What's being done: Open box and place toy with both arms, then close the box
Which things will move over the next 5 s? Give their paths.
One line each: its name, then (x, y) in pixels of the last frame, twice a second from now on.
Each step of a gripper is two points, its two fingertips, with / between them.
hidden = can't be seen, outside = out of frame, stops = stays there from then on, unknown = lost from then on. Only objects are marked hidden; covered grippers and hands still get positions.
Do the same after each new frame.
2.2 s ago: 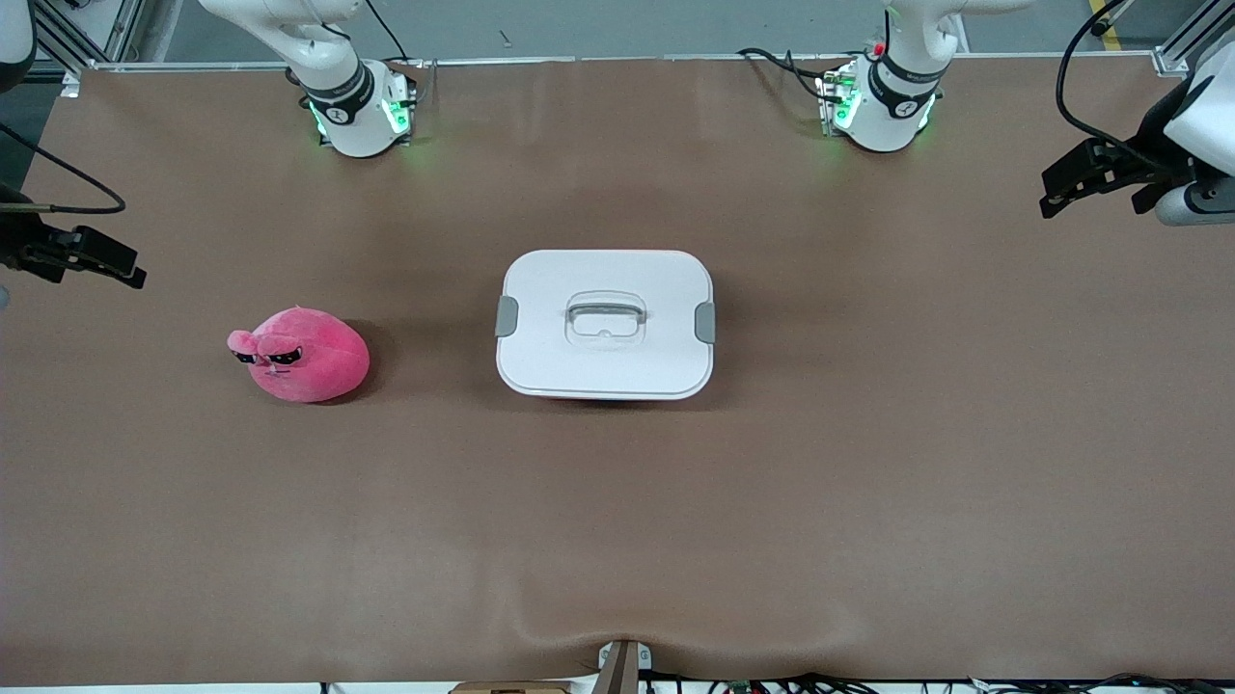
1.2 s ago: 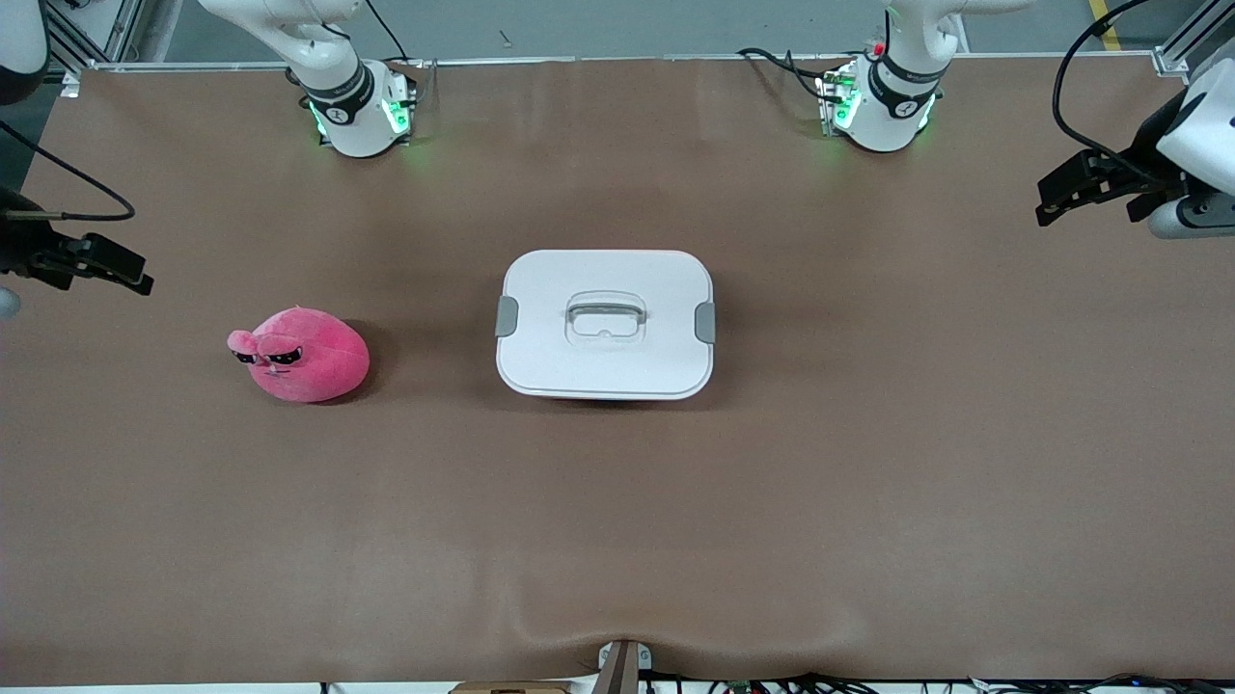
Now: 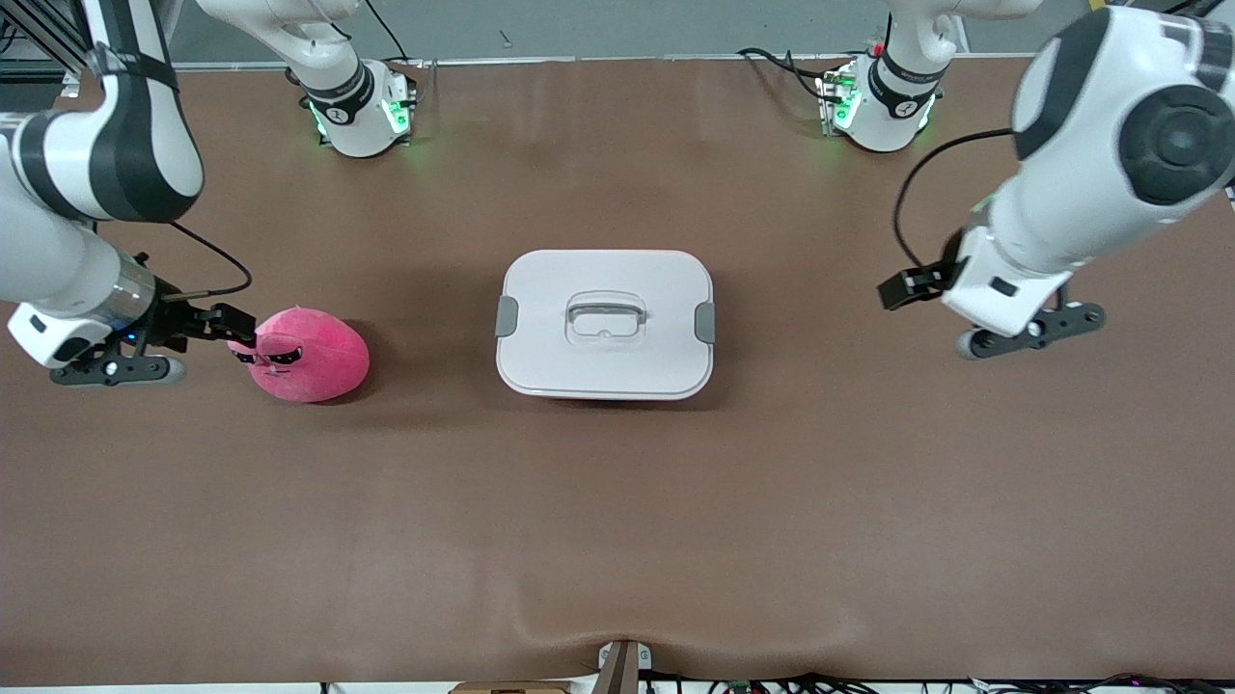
robot's left gripper: (894, 303)/(964, 285) (786, 314)/(842, 276) (720, 326)/(758, 275) (709, 329)/(733, 273) (645, 316)/(653, 259) (623, 307)/(625, 254) (604, 308)/(605, 264) (598, 319)/(596, 284) (601, 321)/(600, 291) (602, 322)/(601, 297) (601, 313)/(601, 309)
robot's right gripper: (186, 344)/(250, 340) (211, 338)/(272, 334) (234, 342)/(291, 337) (256, 343)/(290, 340) (276, 342)/(277, 342) (268, 344)/(270, 344) (252, 340)/(254, 340) (249, 336)/(251, 335) (249, 330)/(250, 330) (254, 325)/(256, 325) (258, 323)/(259, 322)

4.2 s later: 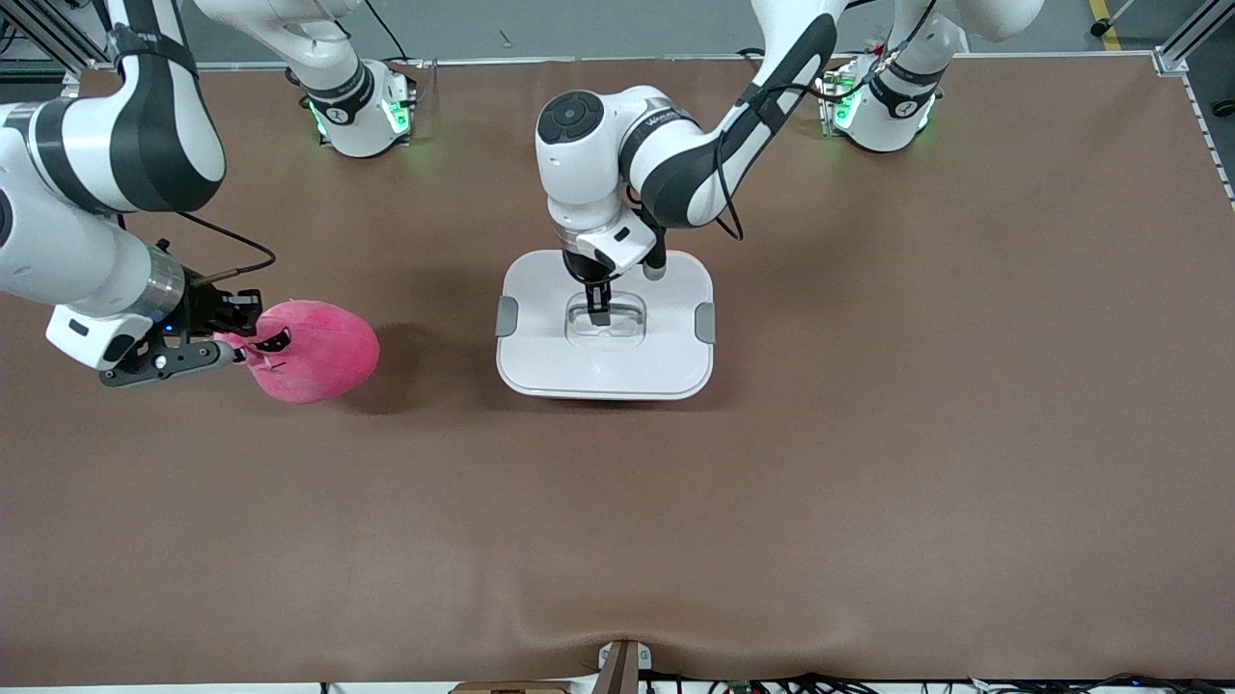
pink plush toy: (307, 351) (309, 350) (311, 348) (314, 347) (341, 342) (449, 298) (496, 306) (518, 315) (513, 305) (527, 320) (527, 319)
white box lid with grey handle: (606, 324) (603, 323) (601, 321) (600, 320) (648, 319) (755, 340) (859, 345) (922, 351) stops
robot's left gripper: (602, 322)/(601, 293) (602, 319)/(601, 301) (601, 313)/(600, 309) (593, 308)/(593, 305) (643, 308)/(643, 304) (759, 333)/(760, 329) (876, 348)/(878, 344) (934, 348)/(937, 344) stops
robot's right gripper: (250, 328)/(251, 328) (256, 324)/(257, 323) (260, 323)/(261, 322) (264, 309)/(265, 309) (306, 299)/(307, 298) (405, 266)/(405, 265) (474, 254)/(474, 253) (494, 264)/(494, 263) (506, 261)/(506, 260) (509, 266)/(509, 265) (515, 272)/(514, 271)

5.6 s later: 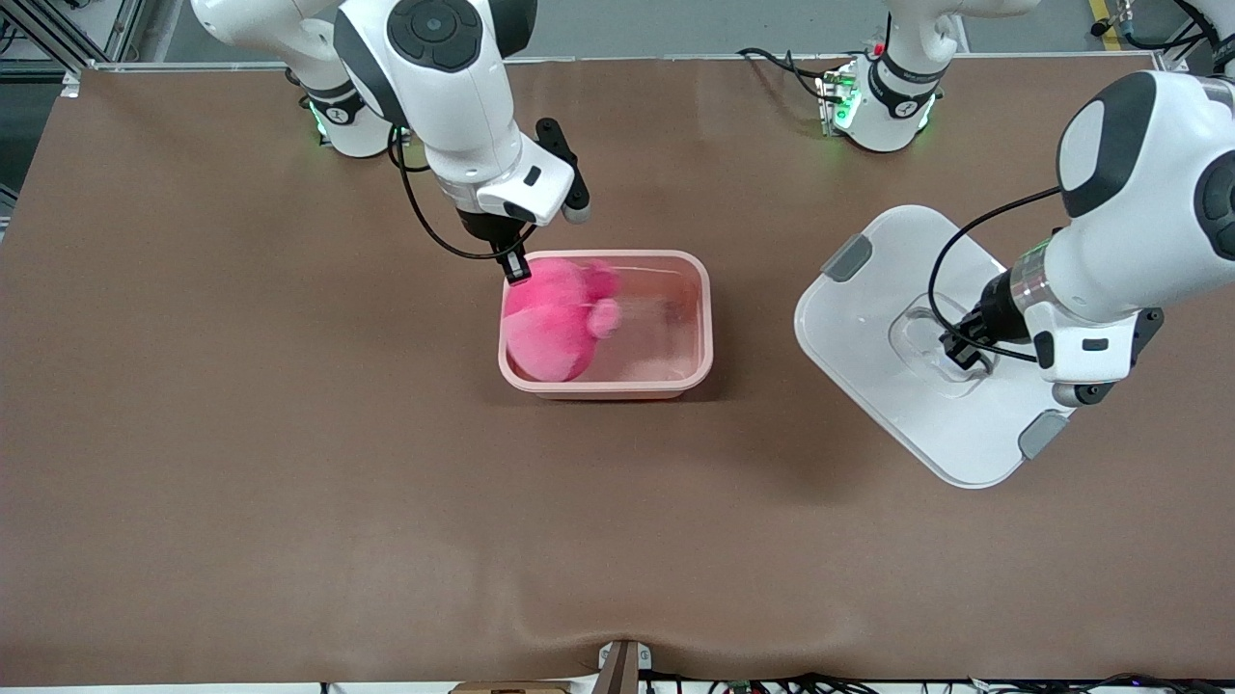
pink plush toy: (558, 320) (608, 325) (629, 328) (629, 328) (629, 328) hidden hidden hidden hidden hidden hidden
white box lid with grey handle: (938, 345) (939, 342) (905, 331) (824, 323) (718, 326) (681, 323) (649, 320) (618, 318) (602, 315) stops
robot's left gripper: (946, 342)/(949, 339) (962, 341)/(965, 337) (918, 329)/(921, 325) (834, 315)/(836, 311) (723, 323)/(724, 319) (656, 316)/(657, 312) (624, 300)/(624, 296) (613, 308)/(613, 304) (598, 303)/(598, 299) stops
robot's right gripper: (519, 279)/(514, 263) (514, 297)/(496, 242) (383, 358)/(387, 292) (219, 381)/(252, 313) (151, 359)/(211, 305) (121, 339)/(193, 300) (94, 316)/(168, 312) (60, 273)/(132, 279) (59, 254)/(132, 259) (52, 260)/(125, 264) (49, 259)/(124, 264)

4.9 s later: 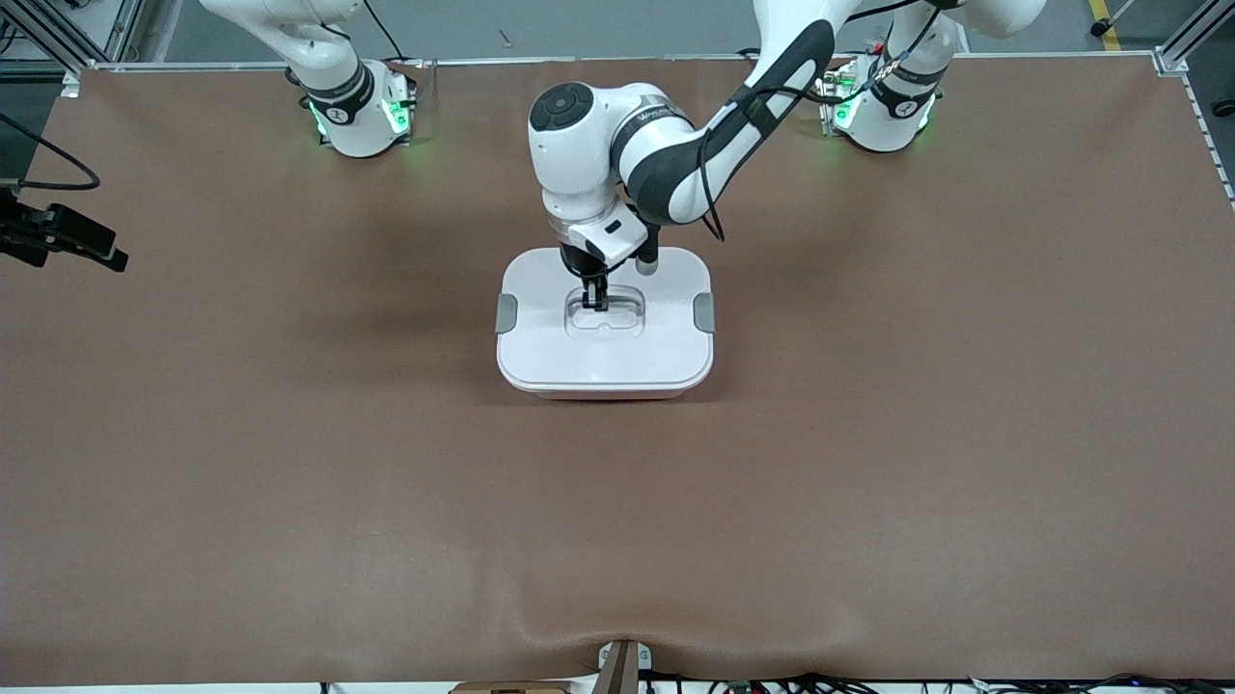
robot's left gripper: (600, 308)/(600, 304) (601, 310)/(601, 306) (598, 325)/(599, 295) (637, 326)/(647, 273) (765, 347)/(800, 292) (839, 349)/(893, 304) (948, 320)/(1013, 285) (1001, 276)/(1076, 253) (1031, 232)/(1107, 216) (1022, 216)/(1101, 206) (1026, 219)/(1106, 210)

